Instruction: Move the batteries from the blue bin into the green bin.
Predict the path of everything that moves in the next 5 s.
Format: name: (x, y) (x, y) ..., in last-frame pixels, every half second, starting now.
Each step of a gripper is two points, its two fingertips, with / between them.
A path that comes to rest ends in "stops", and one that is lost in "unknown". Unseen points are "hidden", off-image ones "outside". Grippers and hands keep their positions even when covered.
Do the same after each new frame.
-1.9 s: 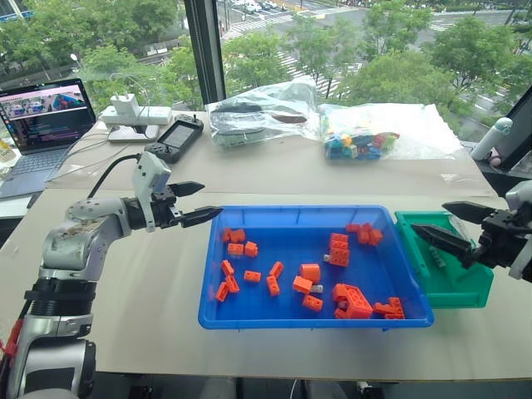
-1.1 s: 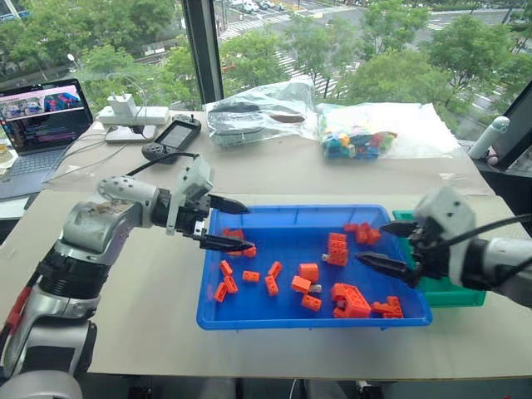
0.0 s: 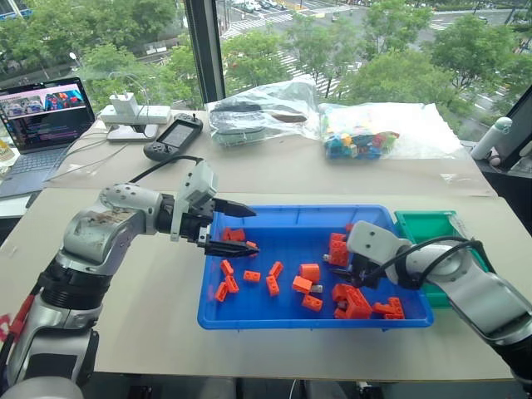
silver battery: (335, 261) (333, 266) (332, 273) (331, 280) (331, 282) (331, 281) (352, 253) (406, 224) (432, 263) hidden hidden
stacked orange block: (338, 250) (347, 216) (311, 230) (276, 245) (269, 248) stops
small orange brick: (340, 292) (340, 292) (339, 292) (338, 292) (338, 292) (346, 296) stops
small orange brick: (301, 284) (301, 284) (295, 281) (290, 277) stops
left gripper: (256, 214)/(259, 250) (257, 214)/(261, 250) (258, 216)/(261, 252) (258, 217)/(260, 255) (257, 219)/(258, 257) (254, 222)/(255, 260) (259, 219)/(261, 256) (269, 214)/(269, 251) (278, 215)/(275, 253) (278, 218)/(274, 256) (276, 220)/(272, 258)
right gripper: (349, 247)/(332, 271) (349, 213)/(342, 230) (349, 230)/(339, 254) (350, 248)/(337, 279) (339, 261)/(331, 279) (332, 268)/(325, 282) (350, 246)/(344, 256) (404, 222)/(400, 229) (460, 230)/(439, 249) (393, 267)/(381, 300) (371, 280)/(362, 315)

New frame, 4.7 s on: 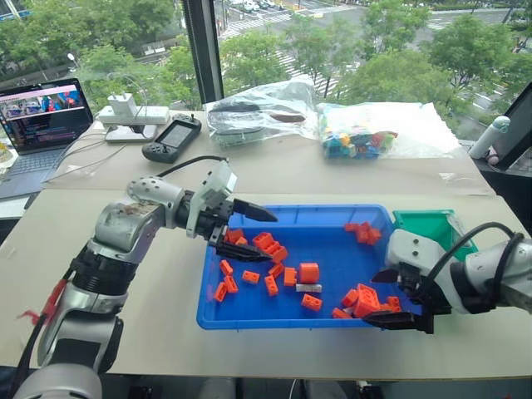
large orange brick: (367, 301) (365, 302) (364, 302) (363, 303) (363, 303) (363, 303) (363, 303) (363, 303) (363, 303) (360, 280) (348, 251)
small orange brick: (351, 298) (345, 296) (340, 295) (335, 294) stops
left gripper: (278, 220)/(273, 258) (276, 221)/(271, 259) (273, 221)/(270, 259) (272, 222)/(269, 261) (271, 224)/(269, 262) (271, 226)/(268, 265) (270, 230)/(268, 267) stops
right gripper: (371, 279)/(362, 319) (370, 280)/(362, 311) (370, 280)/(362, 304) (370, 282)/(362, 298) (368, 287)/(359, 303) (362, 281)/(350, 300) (356, 249)/(344, 267) (357, 271)/(352, 277) (352, 301)/(347, 308) (354, 279)/(348, 286) (345, 249)/(340, 255)

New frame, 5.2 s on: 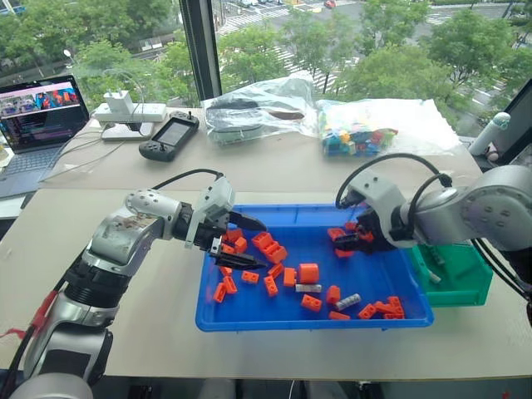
silver battery: (348, 302) (347, 301) (346, 301) (346, 301) (349, 297) (401, 247) (430, 237) hidden hidden hidden hidden
rounded orange block: (308, 273) (308, 273) (308, 273) (308, 273) (308, 273) (308, 273) (308, 273) (308, 273) (308, 273) (308, 273) (312, 262)
left gripper: (267, 229)/(267, 266) (270, 227)/(270, 264) (270, 227)/(269, 263) (267, 227)/(266, 263) (266, 227)/(265, 264) (265, 226)/(263, 264) (266, 223)/(264, 260) (266, 222)/(263, 259) (263, 222)/(260, 259) stops
right gripper: (336, 239)/(332, 245) (347, 255)/(344, 286) (351, 266)/(351, 302) (347, 277)/(351, 307) (348, 288)/(347, 304) (402, 243)/(398, 251) (437, 224)/(433, 230) (430, 199)/(410, 219) (347, 238)/(338, 272) (313, 248)/(307, 282) (310, 245)/(305, 267)

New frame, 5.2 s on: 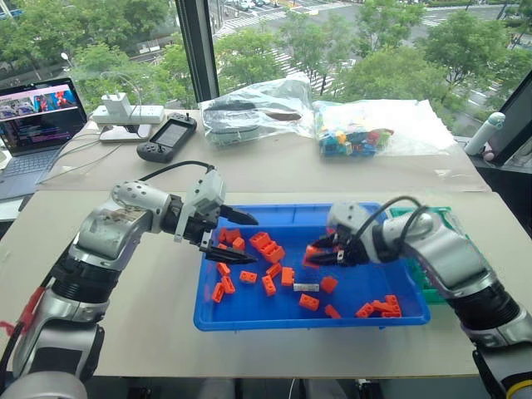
rounded orange block: (313, 257) (338, 237) (343, 227) (342, 227) (340, 226) hidden (340, 226) stops
small orange brick: (329, 284) (329, 284) (329, 284) (328, 282) (327, 279) (326, 276) (326, 274) (337, 262) (352, 246) (358, 242) hidden
left gripper: (258, 224)/(257, 261) (261, 219)/(260, 256) (262, 216)/(261, 253) (262, 215)/(261, 252) (262, 214)/(261, 252) (262, 215)/(261, 252) (263, 216)/(262, 253) (263, 215)/(262, 252) (263, 214)/(262, 251) (262, 214)/(262, 251) (259, 219)/(257, 256)
right gripper: (310, 244)/(306, 259) (346, 215)/(334, 239) (354, 213)/(342, 239) (330, 245)/(324, 263) (310, 269)/(308, 279) (320, 243)/(313, 271) (321, 258)/(315, 276) (330, 248)/(322, 267) (337, 222)/(326, 252) (325, 236)/(319, 271) (314, 263)/(308, 286)

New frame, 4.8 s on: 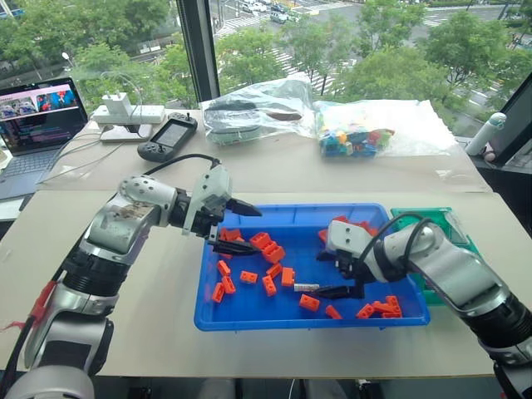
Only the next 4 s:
silver battery: (308, 288) (300, 275) (301, 273) (301, 273) (310, 268) (391, 248) (439, 239) (431, 252) (431, 259)
small orange brick: (288, 277) (285, 258) stops
left gripper: (262, 214)/(261, 251) (254, 227)/(252, 264) (255, 226)/(253, 263) (255, 227)/(253, 264) (242, 219)/(241, 255) (260, 198)/(261, 235) (272, 187)/(274, 224) (274, 188)/(275, 226) (256, 171)/(263, 205)
right gripper: (316, 258)/(309, 292) (310, 270)/(306, 277) (312, 264)/(308, 274) (300, 254)/(293, 278) (308, 263)/(303, 270) (390, 243)/(384, 250) (437, 235)/(432, 241) (446, 230)/(431, 244) (464, 194)/(435, 216)

